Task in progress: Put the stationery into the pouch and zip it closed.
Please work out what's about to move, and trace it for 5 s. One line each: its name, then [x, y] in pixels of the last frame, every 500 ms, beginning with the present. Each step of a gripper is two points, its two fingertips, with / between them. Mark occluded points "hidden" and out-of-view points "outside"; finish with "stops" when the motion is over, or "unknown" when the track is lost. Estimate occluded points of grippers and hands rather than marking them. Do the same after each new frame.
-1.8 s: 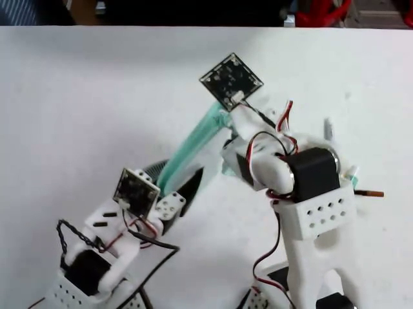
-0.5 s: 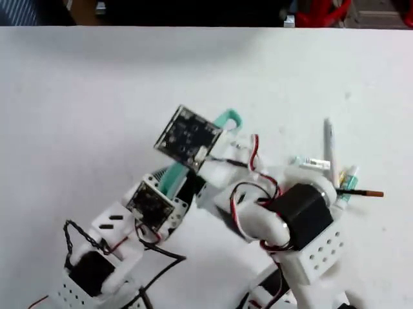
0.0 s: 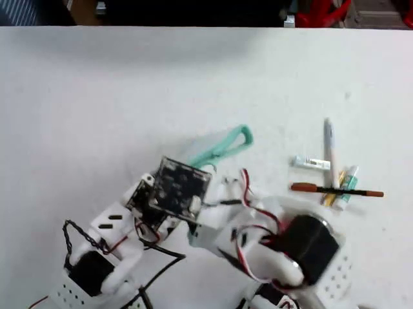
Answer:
clear pouch with teal zipper: [206, 160] [202, 155] [201, 156] [200, 157] [199, 158] [197, 158] [193, 152] [189, 143] [192, 138] [195, 128] [192, 121]
left gripper: [185, 164]/[196, 169] [184, 163]/[194, 167] [185, 163]/[198, 170] [185, 163]/[203, 172] [186, 163]/[205, 174] [185, 165]/[199, 176] [183, 162]/[193, 171] [179, 155]/[188, 163] [179, 153]/[188, 159] [185, 145]/[193, 150] [182, 139]/[190, 145]
right gripper: [193, 205]/[210, 185] [233, 189]/[270, 138] [227, 171]/[254, 137] [221, 154]/[238, 136] [215, 144]/[225, 133] [206, 164]/[221, 123] [200, 166]/[228, 115] [221, 137]/[256, 113] [269, 127]/[293, 124] [298, 150]/[329, 149] [300, 158]/[329, 158]

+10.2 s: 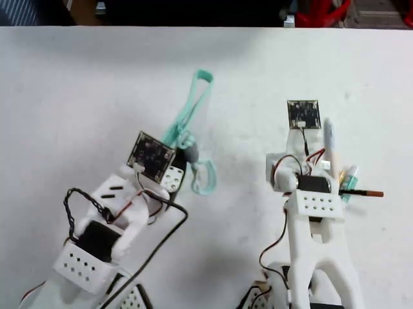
right gripper: [285, 164]/[308, 163] [285, 164]/[308, 163] [286, 164]/[309, 163] [290, 164]/[314, 164] [302, 165]/[326, 170] [307, 166]/[331, 173] [307, 166]/[330, 173] [307, 166]/[330, 173] [307, 166]/[330, 173] [307, 166]/[330, 173] [310, 167]/[334, 173]

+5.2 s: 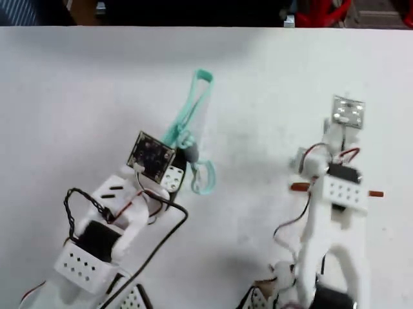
brown and black marker: [337, 191] [336, 195] [336, 200] [336, 186] [340, 148] [286, 77] [244, 59] [209, 57] hidden hidden hidden
right gripper: [312, 167]/[336, 174] [332, 176]/[348, 184] [352, 185]/[360, 194] [355, 170]/[361, 177] [352, 126]/[360, 133] [296, 45]/[314, 44] [248, 24]/[266, 21] [205, 21]/[221, 18] [204, 46]/[241, 40] [295, 110]/[332, 113] [317, 131]/[350, 137]

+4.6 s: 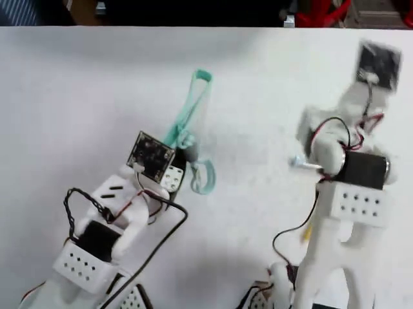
right gripper: [317, 124]/[352, 130] [317, 132]/[350, 139] [317, 140]/[347, 148] [318, 148]/[344, 156] [322, 141]/[344, 147] [323, 133]/[340, 138] [331, 121]/[342, 126] [349, 97]/[358, 101] [344, 103]/[357, 109] [339, 110]/[355, 117] [339, 114]/[351, 119]

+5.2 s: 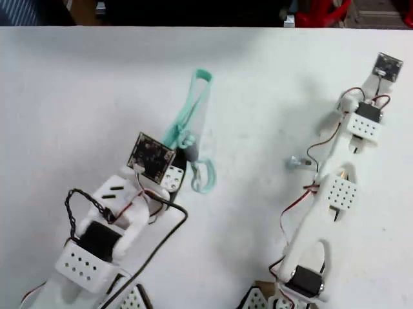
white pen: hidden hidden [345, 36] [315, 42] [268, 66] [206, 27] [206, 44] [205, 60] hidden hidden hidden
right gripper: [341, 115]/[349, 119] [334, 108]/[342, 111] [339, 35]/[350, 36] [305, 49]/[323, 49] [260, 70]/[275, 66] [196, 26]/[216, 24] [198, 42]/[214, 39] [199, 57]/[212, 53] [200, 58]/[226, 51] [254, 62]/[290, 55] [314, 123]/[344, 126]

